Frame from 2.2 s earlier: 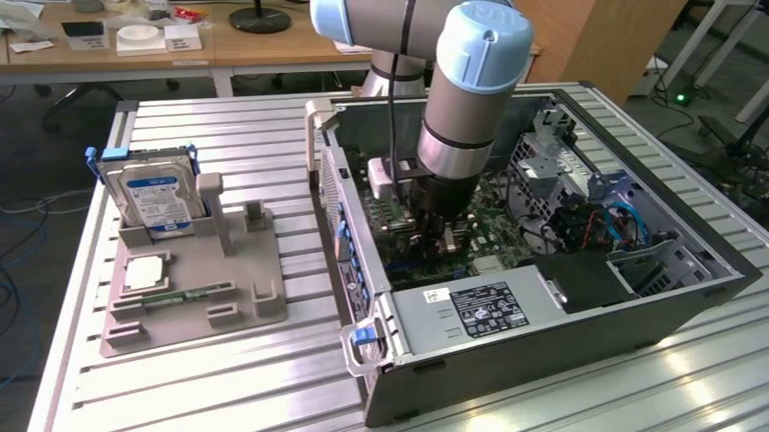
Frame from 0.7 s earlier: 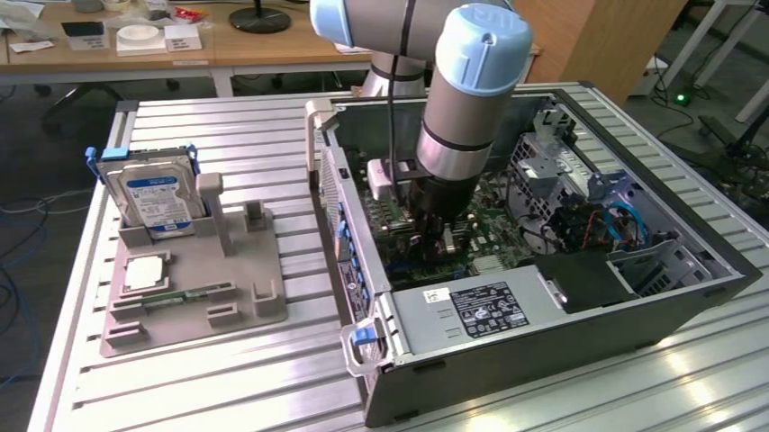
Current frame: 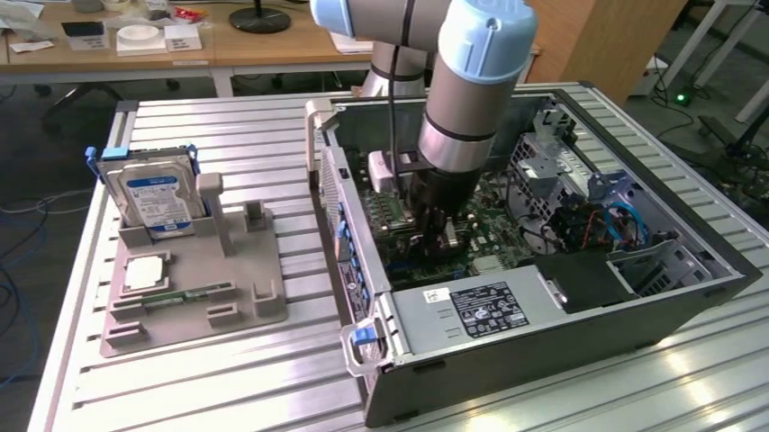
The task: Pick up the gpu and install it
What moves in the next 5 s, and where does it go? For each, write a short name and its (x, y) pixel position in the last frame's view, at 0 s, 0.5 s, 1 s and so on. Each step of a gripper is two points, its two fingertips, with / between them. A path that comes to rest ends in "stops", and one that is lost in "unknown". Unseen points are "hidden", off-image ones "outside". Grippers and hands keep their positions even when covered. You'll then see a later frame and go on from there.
gripper: (419, 245)/(424, 259) (422, 235)/(427, 250) (425, 226)/(430, 241) (427, 220)/(432, 235) (428, 222)/(431, 232) (429, 227)/(429, 227) (429, 227)/(429, 227) (423, 228)/(423, 228) (414, 230)/(414, 230) (405, 232)/(405, 232) (403, 233)/(403, 233)

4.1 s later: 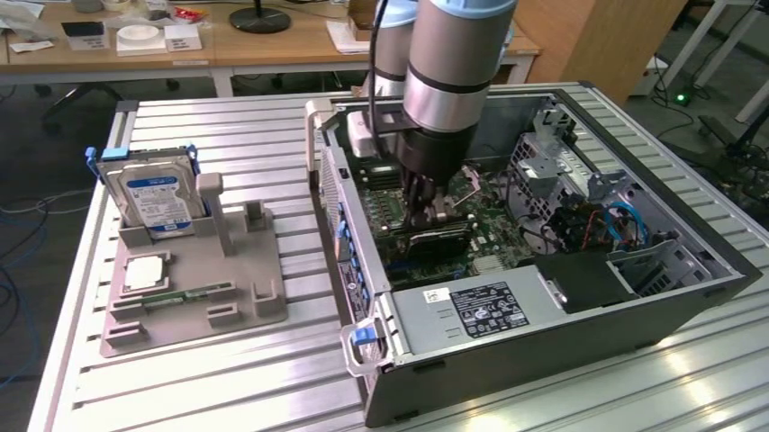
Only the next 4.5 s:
gripper: (412, 231)/(412, 231) (404, 232)/(405, 232) (402, 233)/(402, 233) (401, 237)/(401, 238) (399, 240)/(399, 241) (398, 238)/(398, 238) (399, 234)/(399, 235) (404, 234)/(404, 234) (417, 232)/(417, 233) (418, 232)/(418, 233)

